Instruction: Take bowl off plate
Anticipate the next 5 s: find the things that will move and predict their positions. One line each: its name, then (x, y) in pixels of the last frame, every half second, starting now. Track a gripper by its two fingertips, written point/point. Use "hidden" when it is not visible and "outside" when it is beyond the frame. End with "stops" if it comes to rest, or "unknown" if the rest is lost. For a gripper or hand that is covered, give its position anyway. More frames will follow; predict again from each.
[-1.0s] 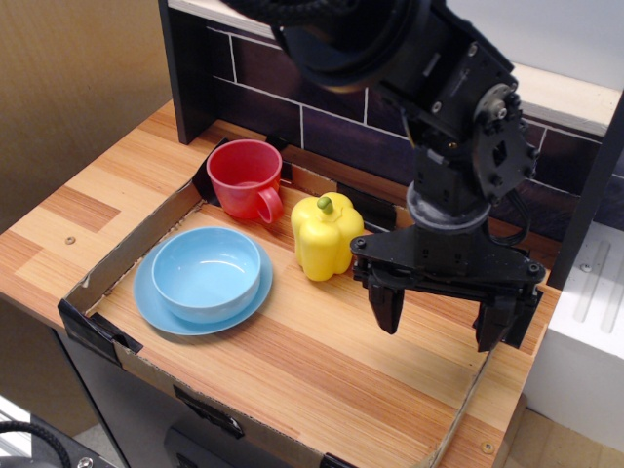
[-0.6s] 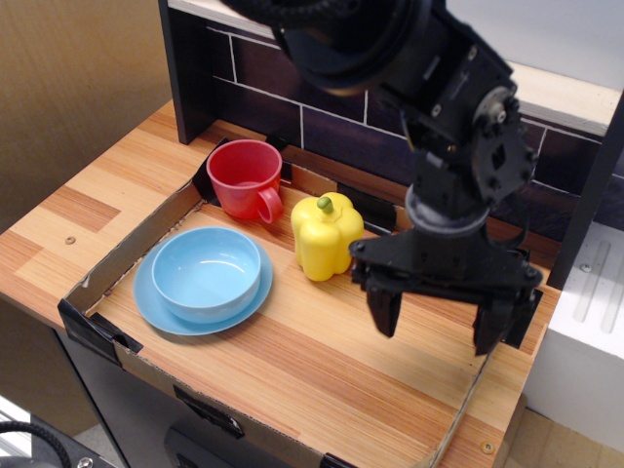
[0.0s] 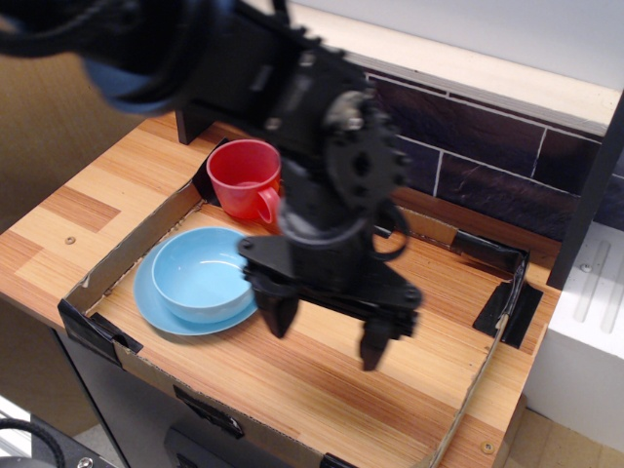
light blue bowl: (207, 274) (207, 274) (207, 274) (210, 275) (211, 275) (192, 267) (253, 328) (346, 355) (414, 328) (421, 313) (418, 308)
black robot gripper: (279, 336)/(370, 369) (233, 301)/(303, 343) (216, 290)/(279, 331) (232, 297)/(272, 327) (232, 299)/(251, 315) (217, 289)/(237, 305) (283, 345)/(304, 364) (376, 382)/(398, 400) (447, 355)/(469, 370) (447, 335)/(491, 354) (436, 314)/(517, 343)

